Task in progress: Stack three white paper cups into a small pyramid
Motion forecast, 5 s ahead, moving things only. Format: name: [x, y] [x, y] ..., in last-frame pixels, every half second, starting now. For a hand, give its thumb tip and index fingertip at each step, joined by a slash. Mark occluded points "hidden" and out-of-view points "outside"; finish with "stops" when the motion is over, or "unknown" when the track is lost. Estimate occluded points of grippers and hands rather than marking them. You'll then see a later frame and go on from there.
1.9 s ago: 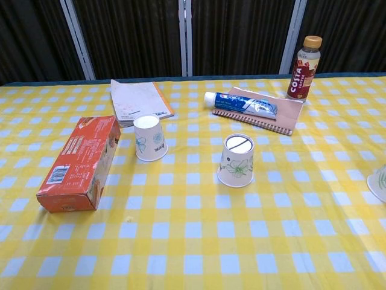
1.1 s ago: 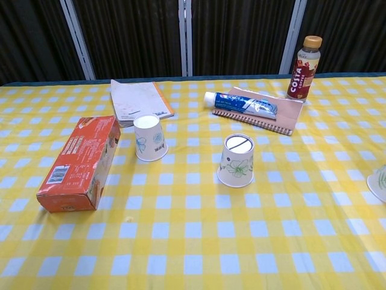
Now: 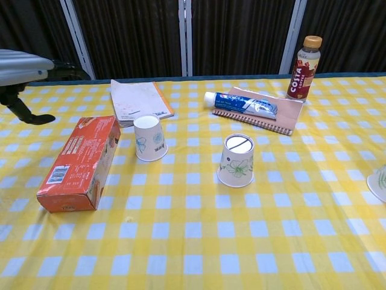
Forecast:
white paper cup with blue flowers: [150, 138] [150, 138] [150, 138] [150, 138] [148, 140] [153, 140] [180, 148] [204, 155] [207, 162] stops
white paper cup with green flower and black line: [236, 161] [236, 161] [236, 161] [236, 161] [236, 161] [236, 161] [236, 161] [240, 161] [245, 160] stops
left robot hand: [54, 118]/[90, 79] [95, 126]/[123, 101] [115, 130]/[145, 99] [129, 136]/[155, 111] [134, 137]/[154, 117] [138, 137]/[160, 117] [165, 145]/[186, 124] [189, 152]/[209, 129] [182, 155]/[213, 110] [60, 134]/[87, 71] outside

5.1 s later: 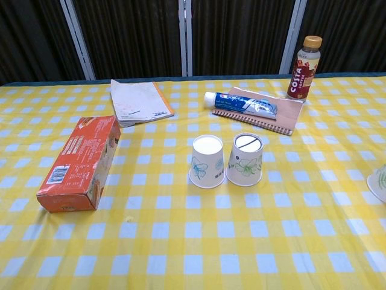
white paper cup with fern pattern: [384, 181] [384, 181] [384, 181] [384, 181] [380, 168] [318, 122] [245, 106] [221, 114] [227, 124] stops
right robot hand: outside [385, 154]/[381, 116] outside outside outside [340, 125]/[322, 91] [263, 106]/[248, 72] [234, 115]/[220, 84] [242, 124]/[225, 91] [249, 124]/[223, 79] [322, 115]/[295, 51]

